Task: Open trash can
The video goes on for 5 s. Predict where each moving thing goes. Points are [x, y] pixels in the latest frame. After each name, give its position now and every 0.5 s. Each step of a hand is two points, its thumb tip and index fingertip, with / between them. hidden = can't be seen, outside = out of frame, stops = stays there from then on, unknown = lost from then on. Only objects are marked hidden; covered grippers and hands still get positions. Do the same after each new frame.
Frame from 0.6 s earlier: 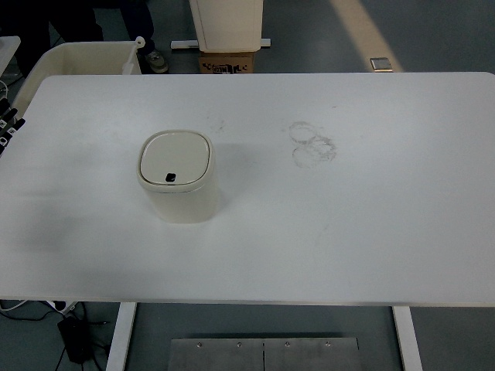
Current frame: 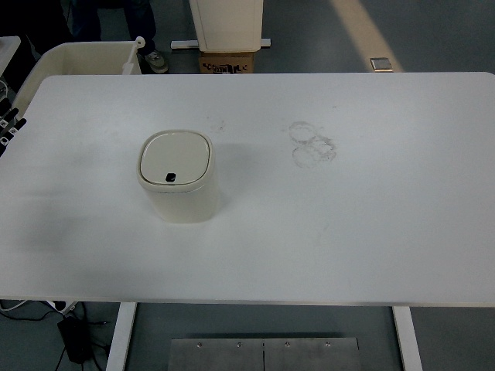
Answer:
left black and white robot hand: [0, 128]/[8, 100] [0, 124]/[7, 94] [0, 120]/[6, 88] [29, 82]/[42, 56] [132, 99]/[126, 59] [138, 141]/[151, 92] [143, 183]/[176, 125] [146, 210]/[189, 148] [146, 216]/[189, 157] [150, 219]/[192, 161] [149, 202]/[190, 142]

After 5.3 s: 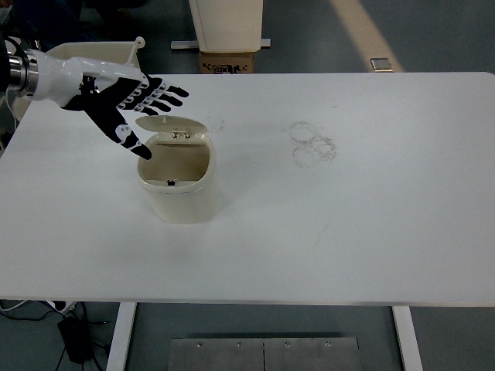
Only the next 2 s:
cream trash can lid: [172, 124] [172, 115] stops
left black and white robot hand: [150, 158]/[188, 95] [129, 60]/[147, 2] outside outside outside

